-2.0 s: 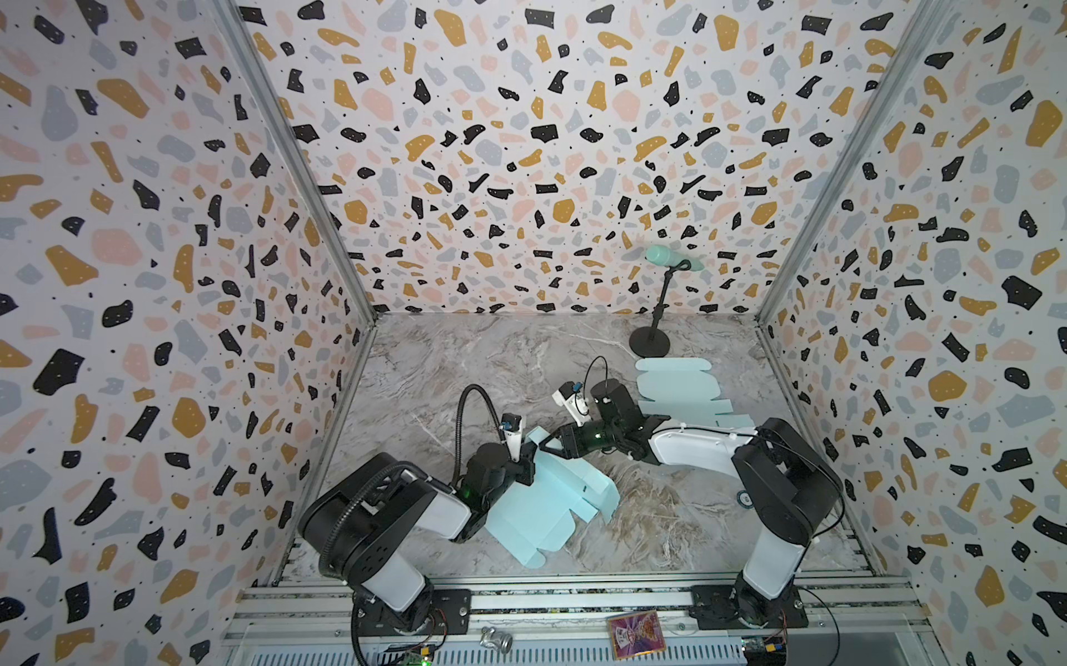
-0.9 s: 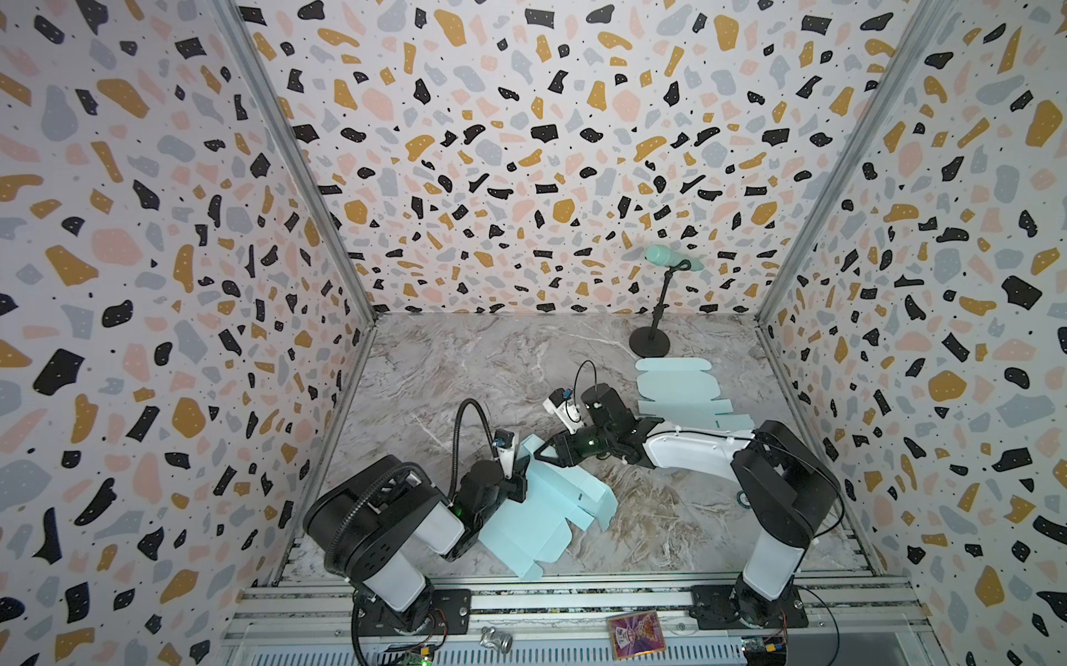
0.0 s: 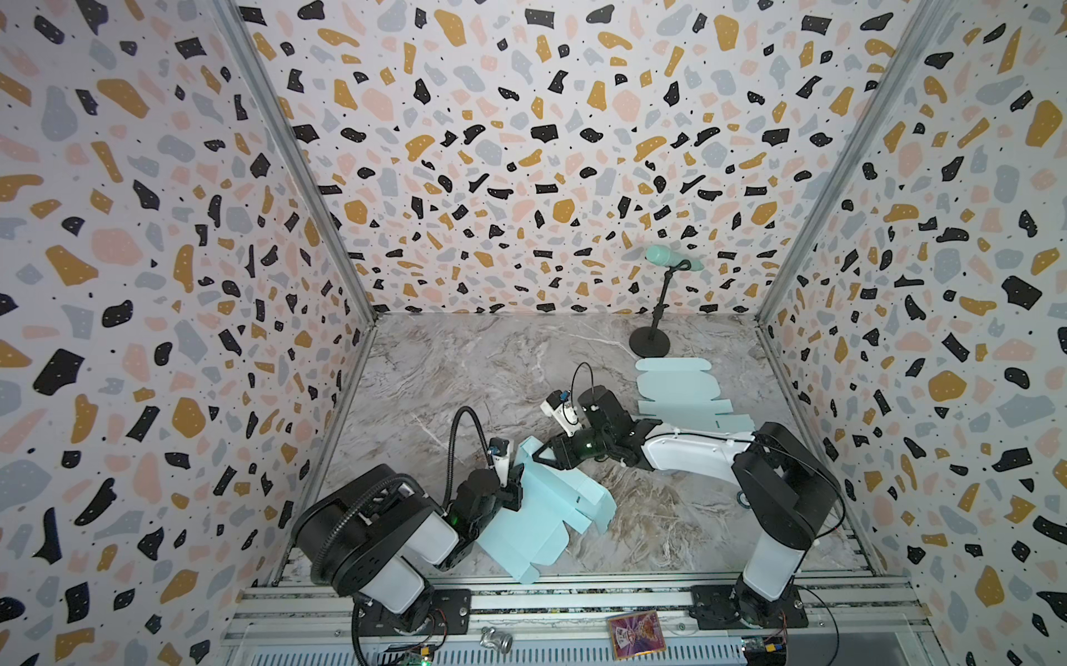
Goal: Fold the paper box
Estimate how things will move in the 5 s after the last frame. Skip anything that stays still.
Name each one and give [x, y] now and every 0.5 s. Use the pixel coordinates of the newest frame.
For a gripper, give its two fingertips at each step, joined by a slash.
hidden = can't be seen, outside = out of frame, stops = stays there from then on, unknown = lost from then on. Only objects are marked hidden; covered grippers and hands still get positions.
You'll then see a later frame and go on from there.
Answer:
mint paper box: [544, 511] [544, 511] [545, 511] [549, 503] [553, 492] [550, 486] [548, 480] [544, 473] [532, 433] [539, 443] [539, 443]
robot's left gripper: [515, 464]/[523, 466] [520, 463]/[525, 464] [520, 456]/[528, 459] [523, 455]/[525, 456] [516, 446]/[518, 446] [514, 442]/[517, 442] [513, 443]/[515, 443] [508, 440]/[510, 440] [488, 408]/[490, 408] [502, 409]/[504, 409] [507, 407]/[509, 407]
robot's right gripper: [533, 457]/[541, 453] [534, 455]/[542, 451] [533, 458]/[542, 454] [538, 438]/[554, 429] [585, 411]/[585, 411] [589, 421]/[589, 421] [580, 429]/[581, 429] [567, 422]/[574, 418] [617, 422]/[639, 406] [595, 426]/[610, 409] [576, 421]/[590, 405]

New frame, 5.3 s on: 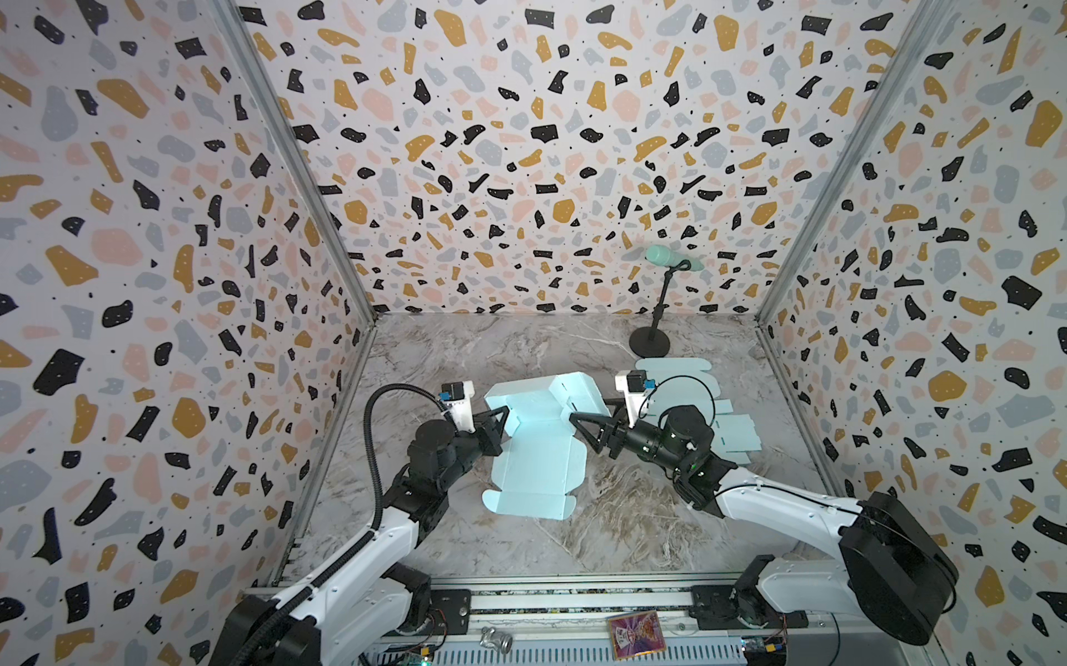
robot's left gripper: [506, 409]/[508, 409] [502, 414]/[504, 414] [508, 412]/[510, 412] [510, 419]/[512, 419] [504, 419]/[506, 419] [498, 423]/[500, 423] [494, 422]/[496, 422] [492, 423]/[494, 423] [488, 424]/[490, 424] [491, 426]/[493, 425] [496, 430]/[498, 429]
robot's right gripper: [572, 416]/[584, 403] [592, 417]/[607, 402] [608, 421]/[621, 408] [579, 433]/[587, 423] [558, 428]/[567, 418] [553, 427]/[566, 418] [546, 424]/[561, 416] [543, 422]/[558, 414] [537, 417]/[551, 410] [541, 412]/[554, 406] [550, 410]/[560, 405]

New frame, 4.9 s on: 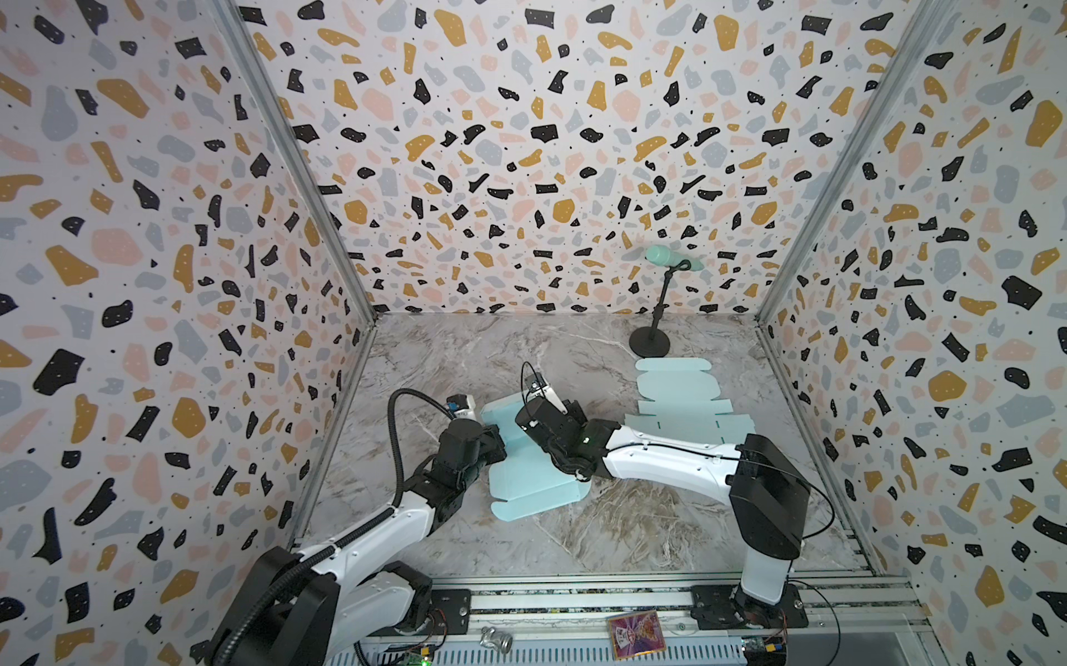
mint paper box: [530, 456] [533, 461] [535, 459] [537, 456] [545, 454] stops
robot's right gripper: [549, 410]/[560, 405] [550, 415]/[558, 411] [546, 418]/[559, 411] [546, 436]/[572, 422] [585, 413]/[608, 401] [594, 420]/[607, 412] [579, 413]/[588, 406] [563, 414]/[573, 408] [565, 413]/[572, 410] [569, 407]/[572, 406] [569, 405]/[577, 402]

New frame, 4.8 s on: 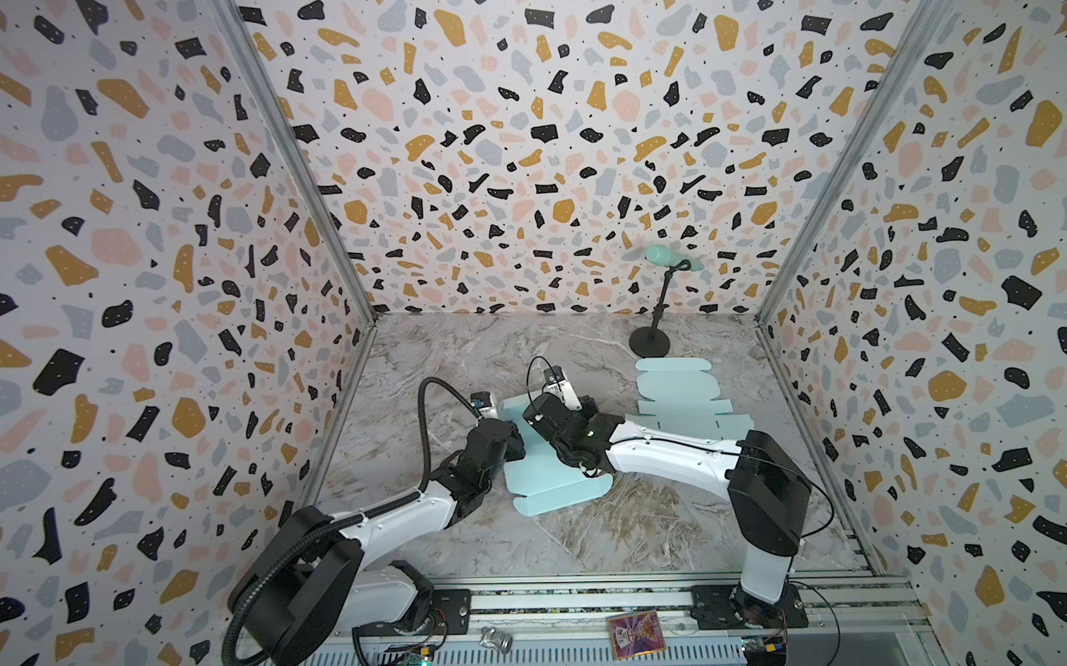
mint paper box: [552, 455] [554, 451] [558, 443] [567, 461] [567, 480] [562, 486] [554, 490] [553, 490] [550, 488] [554, 481] [564, 472]
robot's left gripper: [511, 424]/[513, 424] [517, 420]/[519, 419] [520, 413]/[522, 413] [544, 415]/[546, 416] [553, 430]/[555, 431] [550, 437]/[552, 438] [547, 440]/[549, 441] [545, 437]/[549, 440] [543, 437]/[551, 441] [533, 439]/[551, 447] [515, 445]/[544, 449]
robot's right gripper: [571, 403]/[575, 402] [568, 406]/[583, 402] [557, 429]/[590, 418] [609, 381]/[642, 373] [577, 423]/[599, 406] [570, 441]/[590, 426] [568, 448]/[585, 437] [568, 450]/[584, 439] [573, 454]/[592, 444] [579, 447]/[599, 438] [588, 443]/[605, 439]

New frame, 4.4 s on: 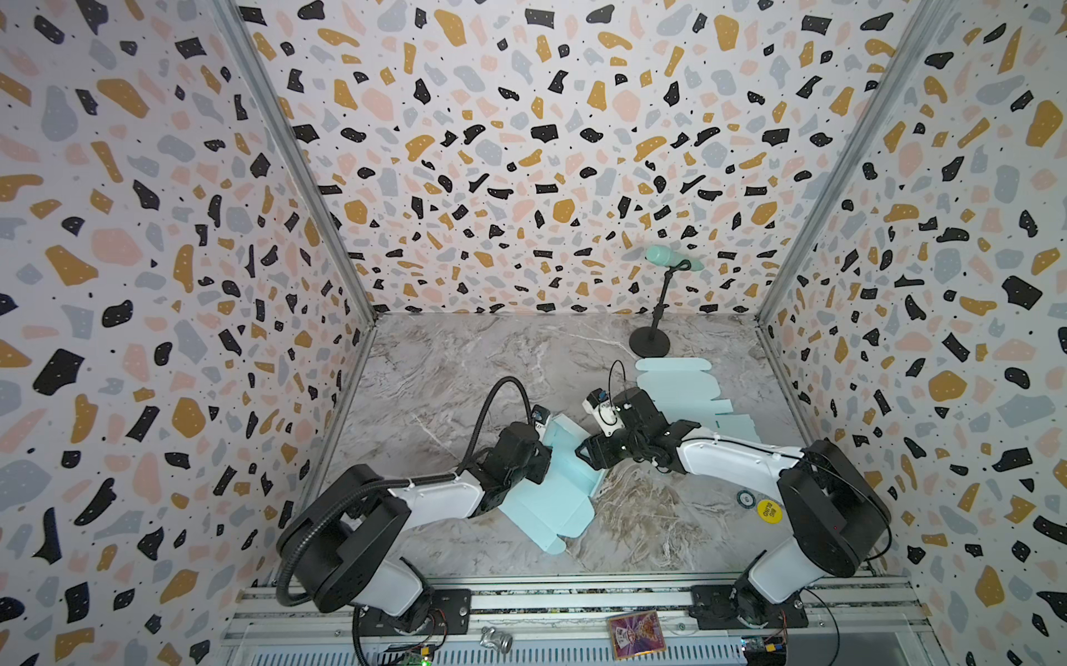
mint paper box: [552, 483] [562, 474] [573, 465] [577, 459] [577, 456] [576, 454] [575, 453] [575, 451] [574, 448] [563, 457] [563, 468]
robot's left gripper: [534, 441]/[551, 449] [518, 442]/[545, 447] [496, 477]/[530, 472] [510, 479]/[538, 470] [518, 478]/[537, 469] [528, 468]/[539, 462] [535, 462]/[538, 460] [536, 450]/[538, 449] [529, 436]/[530, 436] [531, 431]/[532, 431] [542, 434]/[543, 435]
robot's right gripper: [577, 451]/[596, 441] [587, 444]/[604, 439] [598, 440]/[612, 439] [603, 437]/[613, 439] [604, 436]/[613, 438] [604, 439]/[613, 442] [604, 437]/[617, 440] [607, 439]/[627, 438] [625, 441]/[649, 429] [609, 427]/[626, 396] [579, 419]/[585, 384]

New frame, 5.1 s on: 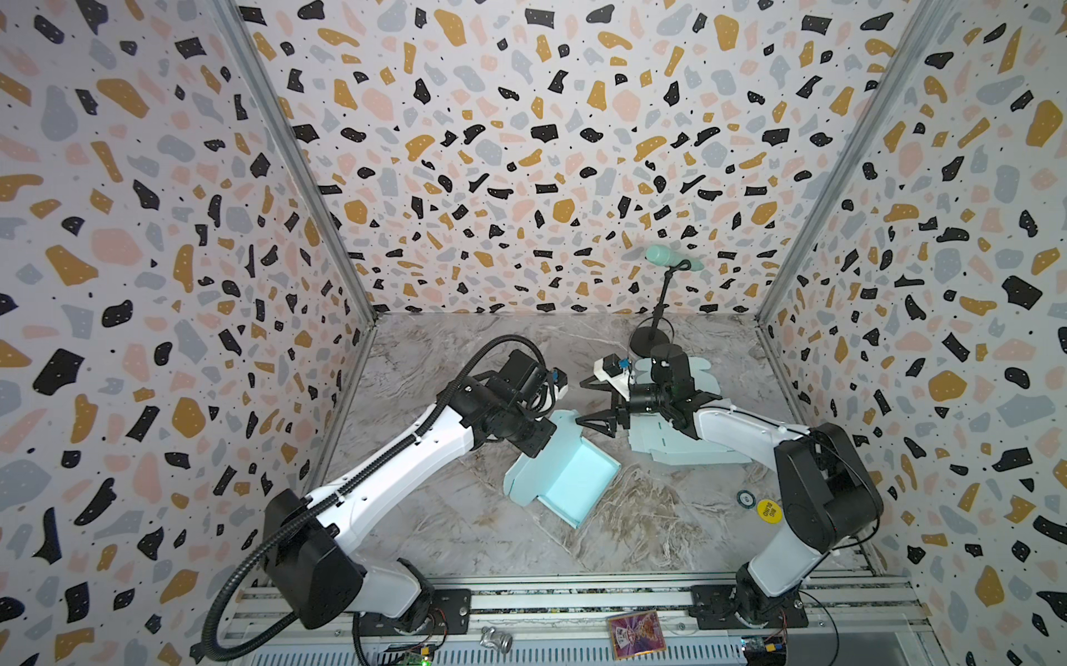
mint paper box: [563, 470] [561, 472] [558, 475] [550, 473] [567, 471] [569, 456] [573, 450] [576, 450] stops
robot's left gripper: [542, 435]/[543, 435] [540, 437]/[541, 437] [538, 435]/[539, 436] [525, 424]/[547, 441] [513, 426]/[545, 439] [508, 418]/[539, 423] [517, 420]/[541, 425] [524, 432]/[539, 436] [530, 439]/[534, 440] stops
robot's right gripper: [578, 421]/[582, 387] [567, 434]/[566, 414] [566, 428]/[566, 423] [572, 429]/[572, 428] [598, 436]/[598, 436] [606, 425]/[606, 425] [607, 424]/[607, 423] [609, 420]/[609, 420] stops

